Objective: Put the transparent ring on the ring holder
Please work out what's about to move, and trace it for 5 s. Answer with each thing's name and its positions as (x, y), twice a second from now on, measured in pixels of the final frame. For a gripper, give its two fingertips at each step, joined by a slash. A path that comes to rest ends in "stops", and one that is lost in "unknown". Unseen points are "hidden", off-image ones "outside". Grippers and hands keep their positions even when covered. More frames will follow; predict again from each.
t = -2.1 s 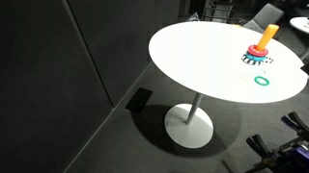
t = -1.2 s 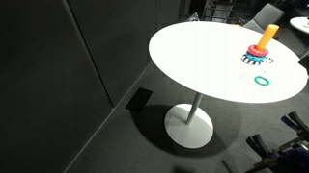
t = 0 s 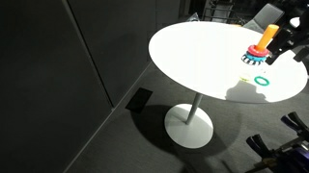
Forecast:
gripper: (296, 61)/(269, 64) (290, 62)/(265, 65) (284, 62)/(261, 63) (281, 61)/(259, 62) (282, 61)/(260, 61) (283, 63)/(260, 63) (274, 66)/(253, 64) (270, 68)/(251, 66) (270, 71)/(251, 68) (268, 72)/(249, 70) (268, 76)/(249, 72)

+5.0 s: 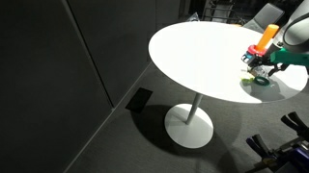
transparent ring: (258, 71) (259, 71) (261, 70) (265, 72) (268, 75) (269, 74) (269, 74) (270, 74) stops
gripper: (268, 76)/(249, 72) (267, 76)/(250, 73) (271, 70)/(254, 67) (276, 61)/(258, 58) (279, 60)/(258, 58) (283, 66)/(261, 64) (284, 72)/(263, 70) (285, 75)/(263, 73) (283, 75)/(262, 73) (282, 76)/(261, 74) (280, 76)/(261, 73)

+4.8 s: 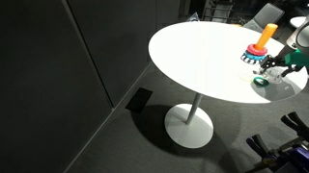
transparent ring: (272, 75) (272, 74) (273, 70) (275, 61) (279, 50) (282, 39) (283, 30) (284, 23) (280, 22) (276, 26) (269, 35)
gripper: (281, 76)/(261, 74) (280, 76)/(261, 72) (280, 73)/(262, 70) (283, 65)/(264, 61) (289, 55)/(269, 52) (292, 42)/(271, 38) (292, 33)/(272, 29) (293, 26)/(273, 22) (290, 25)/(269, 21) (285, 28)/(265, 25) (283, 34)/(263, 31)

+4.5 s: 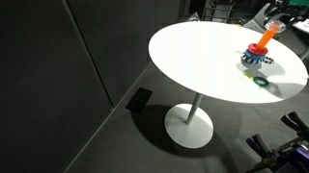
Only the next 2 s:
transparent ring: (276, 26) (268, 36) (260, 45) stops
gripper: (285, 29)/(265, 25) (283, 35)/(262, 31) (284, 36)/(262, 33) (279, 43)/(258, 40) (277, 50)/(255, 48)

